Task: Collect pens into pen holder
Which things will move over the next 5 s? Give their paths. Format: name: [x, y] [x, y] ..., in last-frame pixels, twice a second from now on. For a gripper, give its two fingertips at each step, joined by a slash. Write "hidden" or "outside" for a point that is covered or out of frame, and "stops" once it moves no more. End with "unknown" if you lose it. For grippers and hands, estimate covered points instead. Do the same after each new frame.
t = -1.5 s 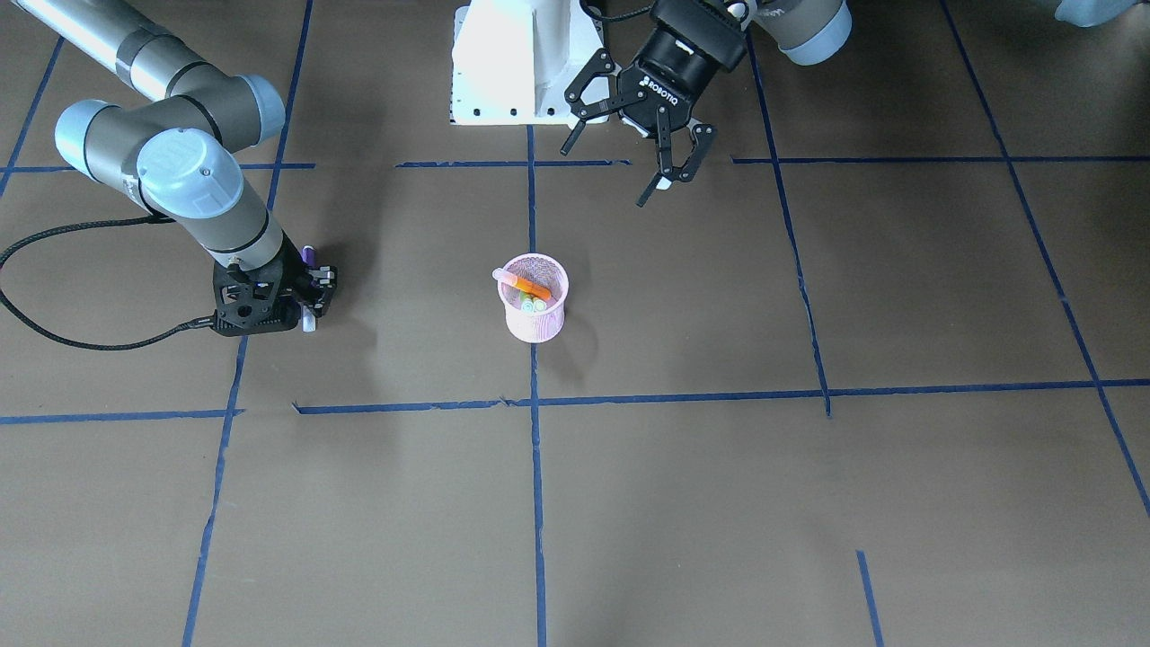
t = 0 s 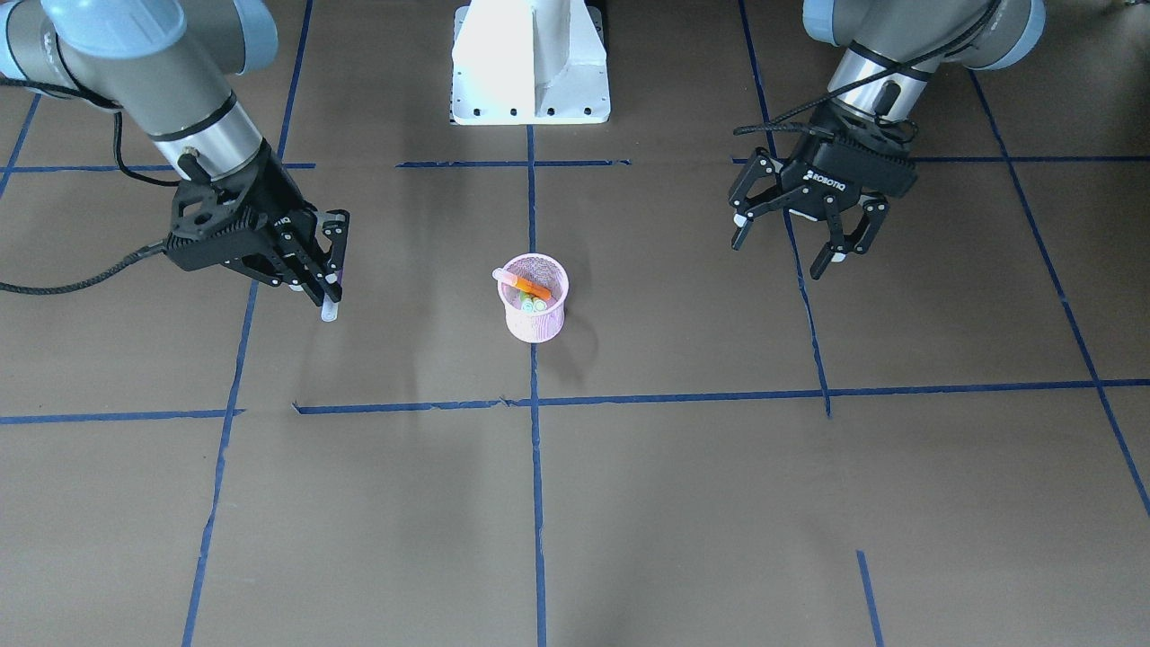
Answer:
purple highlighter pen: [329, 289] [405, 272] [460, 264] [516, 257] [534, 269] [545, 279] [538, 283] stops
robot's left gripper: [800, 276]/[728, 248] [841, 281]/[768, 257] [852, 285]/[778, 262] [857, 287]/[782, 265] [859, 290]/[785, 269] [861, 294]/[787, 274] [862, 298]/[788, 278] [866, 297]/[792, 277] [919, 288]/[847, 267] [1088, 303]/[1013, 291] outside/[1135, 299]
robot's right gripper: [338, 297]/[326, 300] [417, 277]/[404, 281] [499, 246]/[486, 251] [525, 259]/[514, 264] [550, 271]/[538, 276] [557, 285]/[547, 290] [570, 278]/[541, 292] [595, 229]/[533, 266] [529, 212]/[454, 246] [289, 262]/[198, 274] [14, 318]/outside

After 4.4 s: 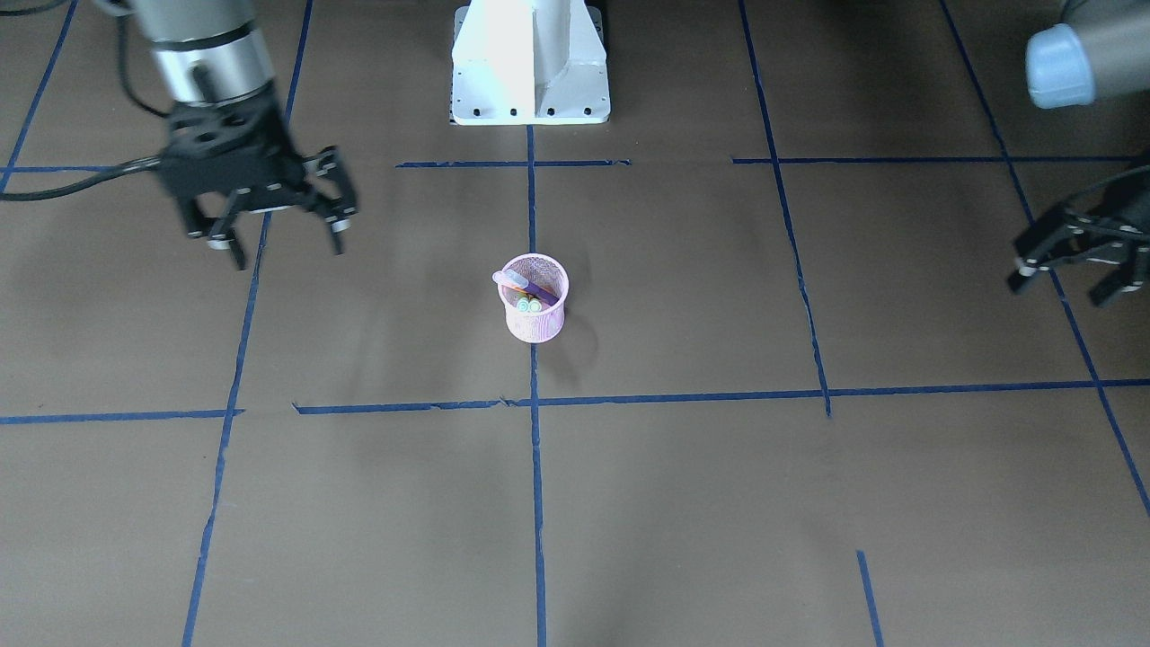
robot's left gripper: [1055, 301]/[982, 287] outside/[1123, 300] outside outside outside outside outside stops
robot's right gripper: [335, 251]/[247, 266] [56, 312]/outside outside outside outside outside outside outside outside stops

